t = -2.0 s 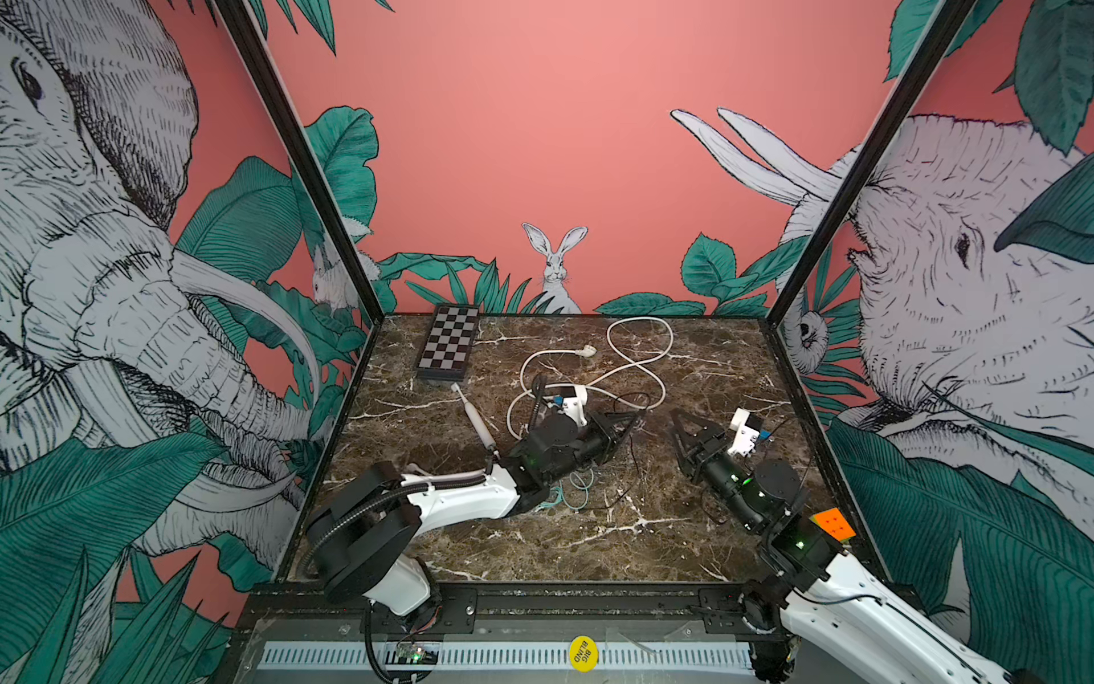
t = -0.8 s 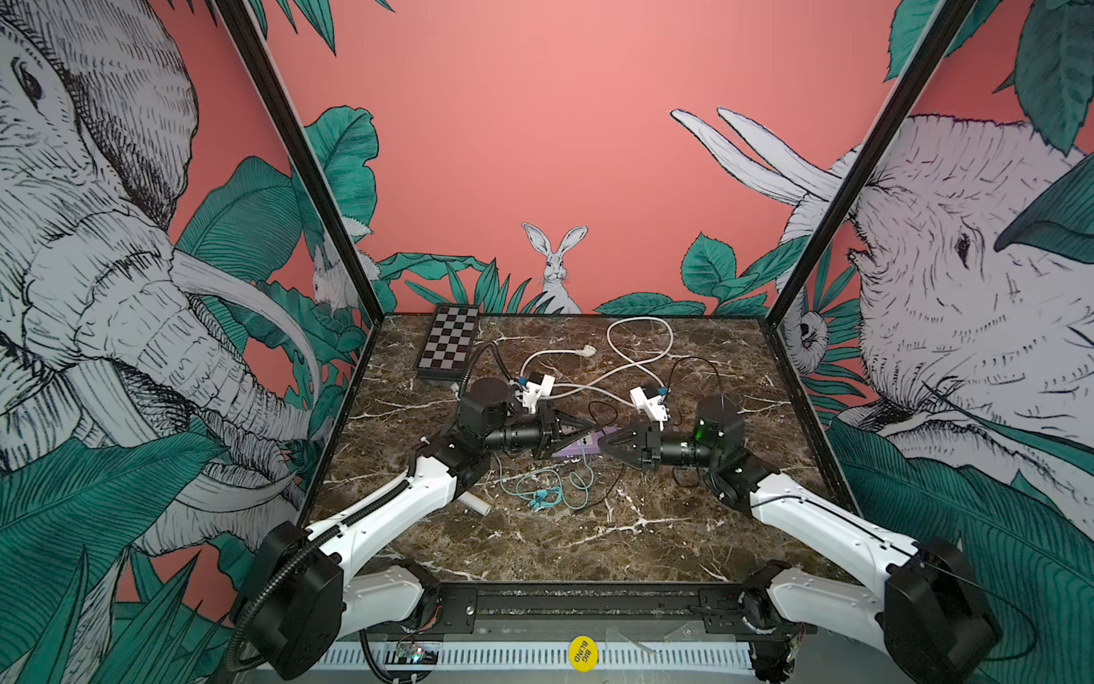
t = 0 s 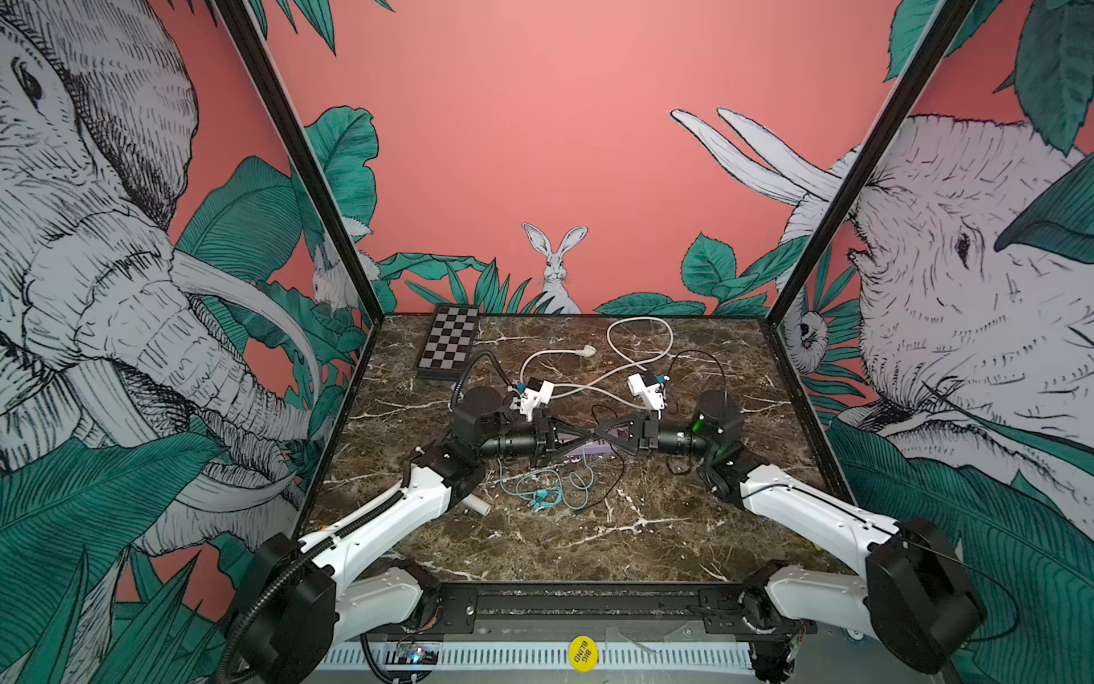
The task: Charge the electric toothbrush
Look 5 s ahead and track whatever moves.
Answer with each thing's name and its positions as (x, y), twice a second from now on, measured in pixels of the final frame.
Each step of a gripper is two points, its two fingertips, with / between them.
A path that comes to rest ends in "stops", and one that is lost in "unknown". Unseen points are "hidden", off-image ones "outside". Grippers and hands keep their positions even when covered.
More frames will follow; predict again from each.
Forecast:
green USB charger adapter: hidden hidden hidden hidden (713, 467) (713, 467) (713, 467) (713, 467) (711, 468) (677, 477) (662, 477)
black USB cable: (603, 465) (605, 465) (605, 465) (605, 465) (606, 465) (616, 463) (663, 442) (688, 449) (691, 453) (670, 454) (688, 448)
robot's left gripper: (590, 437)/(590, 436) (590, 439)/(590, 439) (591, 437)/(591, 437) (592, 436)/(592, 436) (593, 435)/(593, 435) (582, 438)/(595, 420) (560, 433)/(583, 427) (558, 446)/(581, 438) (554, 448)/(578, 439) (550, 465)/(581, 452) (603, 457)/(643, 458)
robot's right gripper: (595, 431)/(595, 432) (597, 438)/(597, 440) (598, 437)/(597, 439) (598, 436)/(597, 437) (598, 435)/(598, 436) (612, 425)/(612, 425) (697, 399)/(698, 400) (750, 448)/(751, 449) (731, 449)/(732, 450) (690, 478)/(691, 479) (728, 448)/(729, 449)

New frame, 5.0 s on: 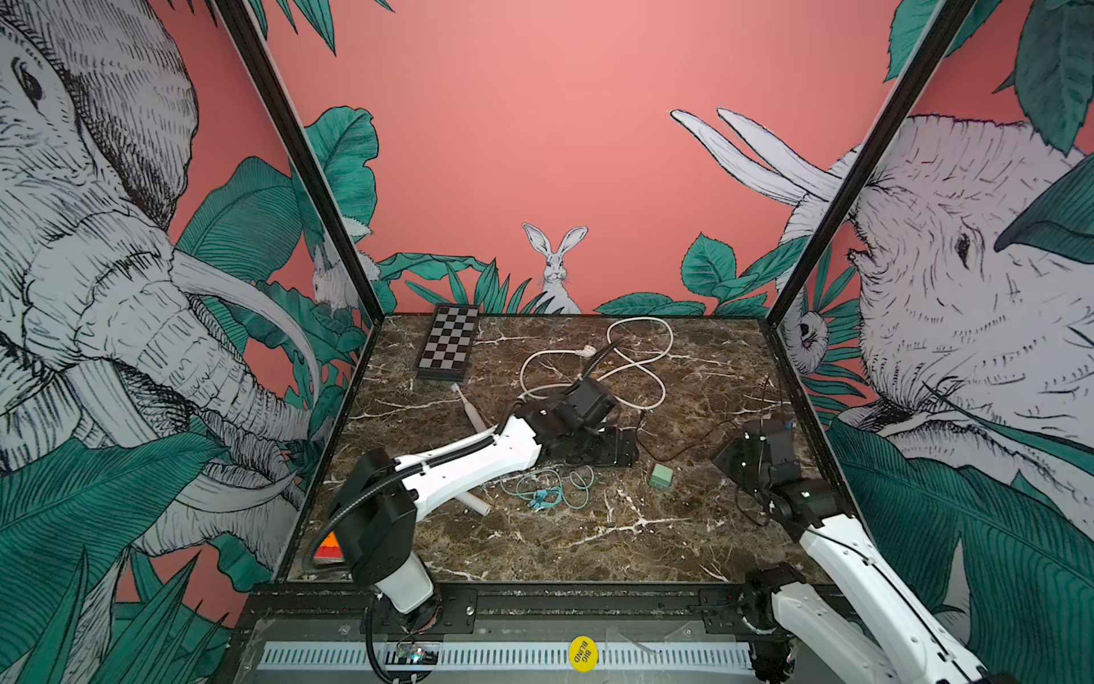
green USB charger adapter: (662, 477) (662, 477) (662, 477) hidden hidden hidden (631, 458) (608, 467) (598, 492) (596, 504) (596, 507)
black USB cable: (687, 448) (700, 450) (712, 451) (720, 452) (725, 453) (724, 454) (714, 453) (688, 457) (657, 478) (636, 483) (627, 483)
robot's left gripper: (599, 457)/(638, 457) (627, 470)/(663, 483) (641, 459)/(675, 468) (650, 471)/(678, 480) (653, 478)/(674, 487) (654, 478)/(670, 485) (597, 464)/(612, 472) (606, 489)/(613, 500) (597, 487)/(596, 509) (597, 501)/(590, 524) (596, 500)/(590, 522)
robot's right gripper: (724, 450)/(726, 451) (756, 437)/(757, 438) (777, 438)/(778, 439) (784, 440)/(785, 441) (789, 440)/(790, 441) (785, 441)/(787, 442) (754, 437)/(755, 438) (704, 418)/(704, 418) (673, 440)/(673, 439) (634, 477)/(635, 476) (624, 488)/(624, 486)

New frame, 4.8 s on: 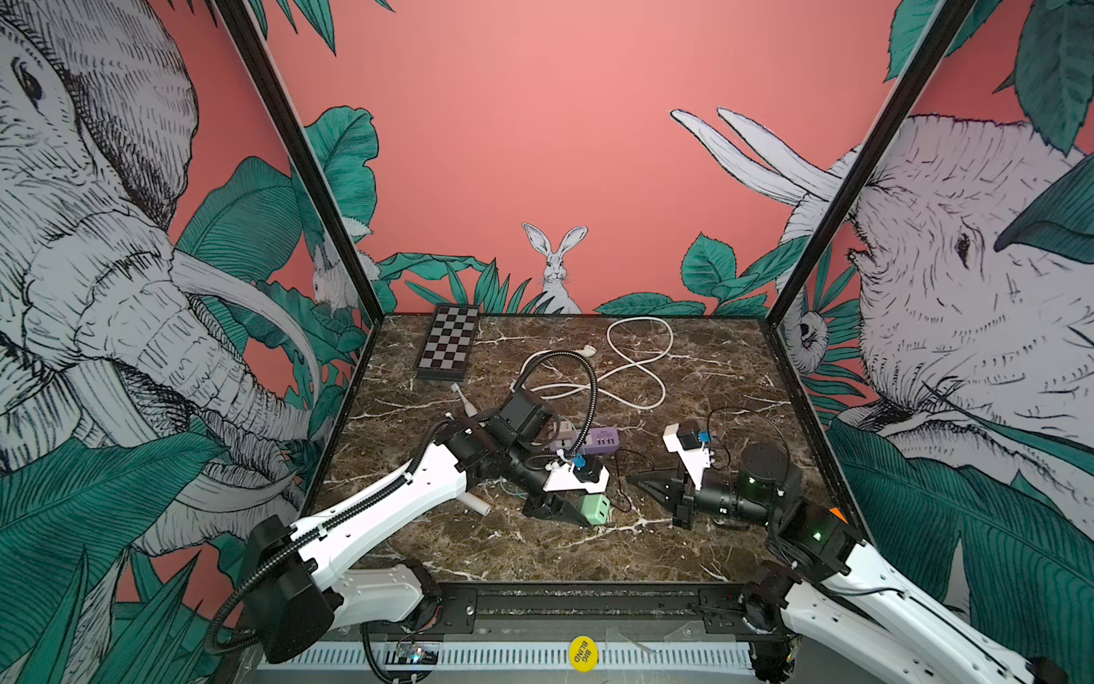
green USB charger adapter: (595, 510) (597, 504) (597, 502) (592, 504) (591, 509) (589, 510) (594, 497) (601, 472) (605, 463) stops
robot's left gripper: (596, 502)/(589, 524) (599, 497)/(594, 518) (597, 496)/(593, 517) (592, 498)/(587, 520) (591, 502)/(586, 524) (590, 507)/(585, 528) (596, 496)/(591, 518) (603, 457)/(605, 479) stops
robot's right gripper: (630, 479)/(631, 477) (621, 487)/(622, 485) (617, 492)/(618, 491) (611, 497)/(612, 496) (611, 502)/(611, 500) (604, 509)/(604, 507) (612, 512)/(619, 488) (611, 477)/(634, 457) (614, 458)/(632, 454) (601, 461)/(615, 459) (604, 459)/(613, 458)

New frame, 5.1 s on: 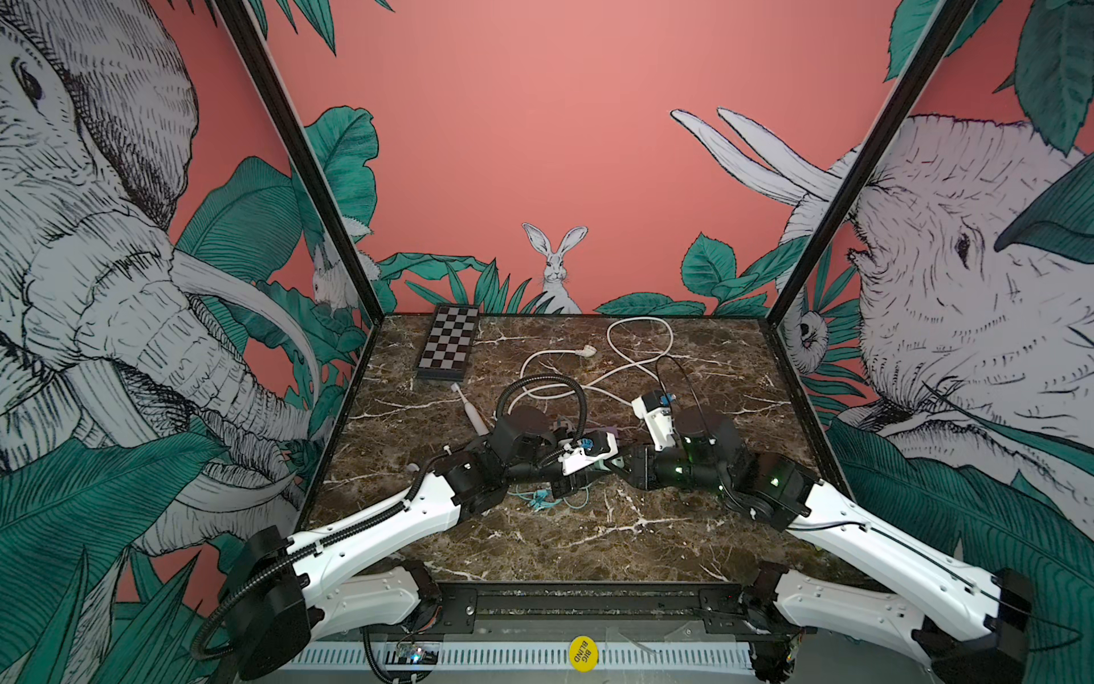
green USB charger adapter: (614, 460) (630, 453) (634, 460) (627, 442) (619, 425) (612, 407) (597, 416) (584, 423) stops
black USB cable: (627, 470) (628, 470) (624, 469) (619, 462) (615, 455) (610, 448) (608, 454) stops
robot's left gripper: (606, 450)/(610, 472) (599, 425)/(614, 477) (593, 405)/(612, 457) (605, 401)/(623, 455) (547, 377)/(583, 422) (453, 391)/(507, 416) (438, 402)/(493, 422) stops
robot's right gripper: (607, 458)/(615, 457) (627, 458)/(636, 454) (635, 468)/(642, 458) (649, 462)/(655, 449) (644, 425)/(650, 413) (612, 415)/(615, 405) (591, 433)/(592, 424) stops

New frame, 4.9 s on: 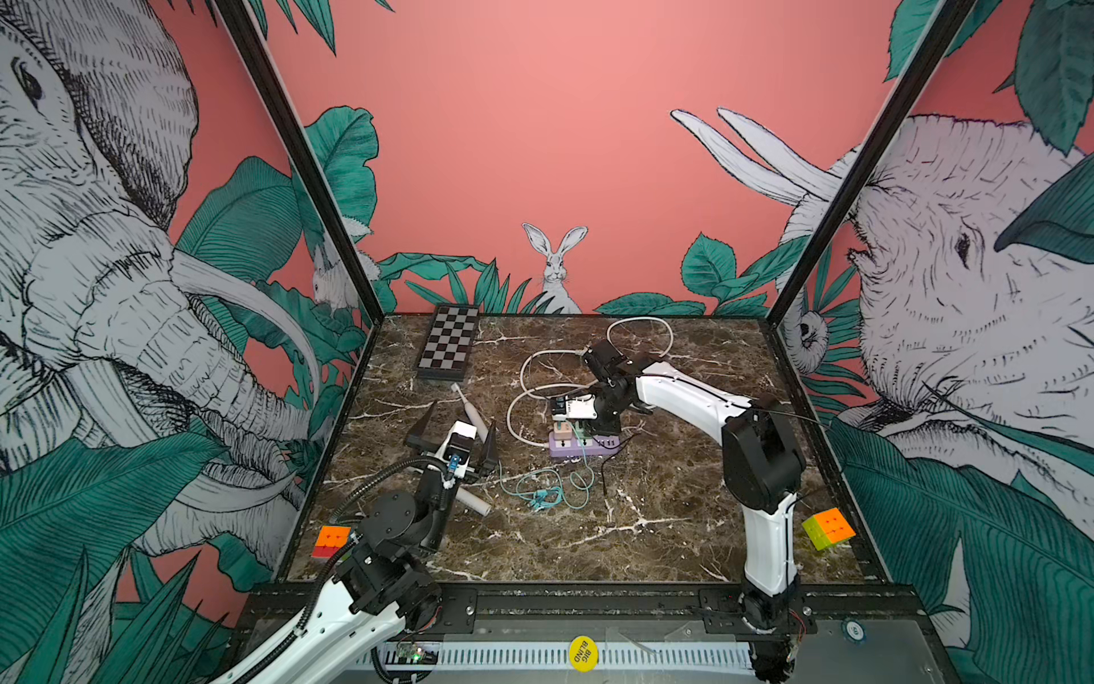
robot's left gripper: (442, 401)/(494, 421) (446, 402)/(497, 422) (446, 402)/(497, 422) (438, 402)/(492, 417) (434, 398)/(489, 403) (435, 414)/(488, 415) (436, 416)/(488, 418) (437, 416)/(489, 419) (450, 415)/(501, 422) (460, 414)/(510, 425) (461, 414)/(510, 425)
robot's right gripper: (586, 435)/(585, 426) (585, 433)/(584, 424) (587, 428)/(589, 409) (593, 385)/(611, 347) (628, 405)/(659, 395) (599, 499)/(617, 497) (598, 487)/(612, 485) stops

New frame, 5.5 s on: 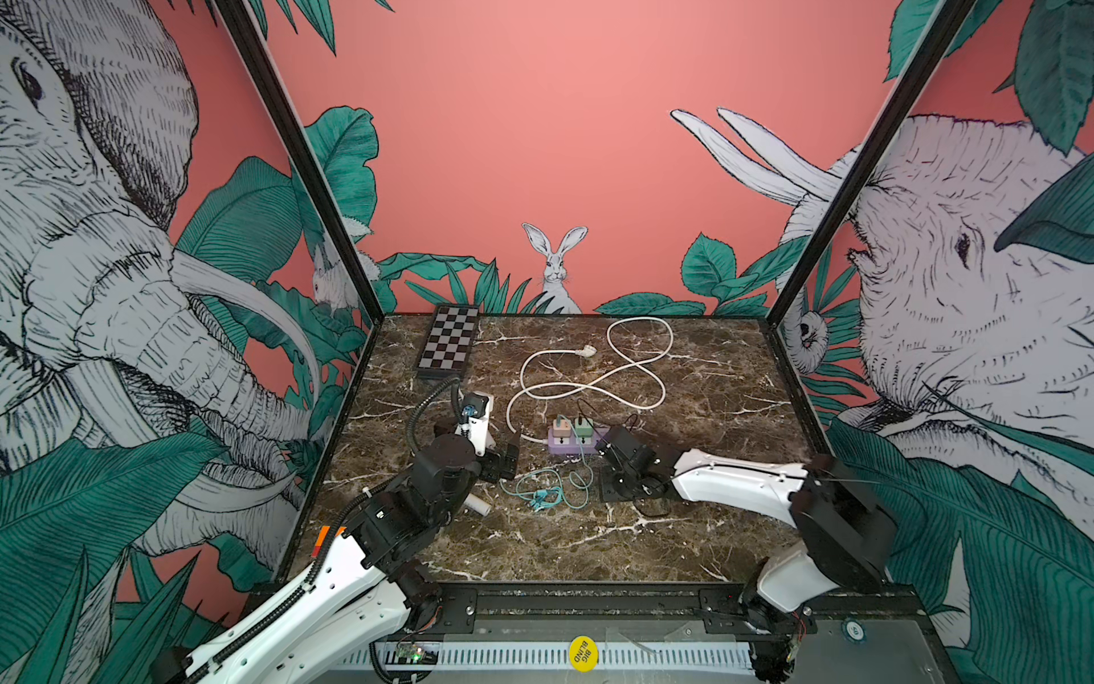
black USB cable: (612, 451) (618, 444) (622, 436) (625, 434) (626, 434) (626, 434) (626, 434) (626, 434) (625, 433) (621, 435) (614, 441)
robot's left gripper: (472, 416)/(519, 430) (519, 438)/(554, 436) (576, 465)/(585, 440) (618, 451)/(621, 431) (632, 434)/(634, 425) (634, 432)/(635, 428) (637, 431)/(638, 428) (639, 430)/(640, 428) (640, 431)/(640, 430) (626, 431)/(626, 430) (614, 440)/(615, 440)
robot's right gripper: (608, 486)/(609, 486) (618, 455)/(619, 456) (631, 433)/(631, 433) (640, 419)/(640, 419) (640, 420)/(640, 421) (646, 417)/(646, 418) (645, 420)/(645, 420) (646, 419)/(646, 420) (654, 419)/(654, 426) (634, 421)/(639, 429) (621, 445)/(624, 449)

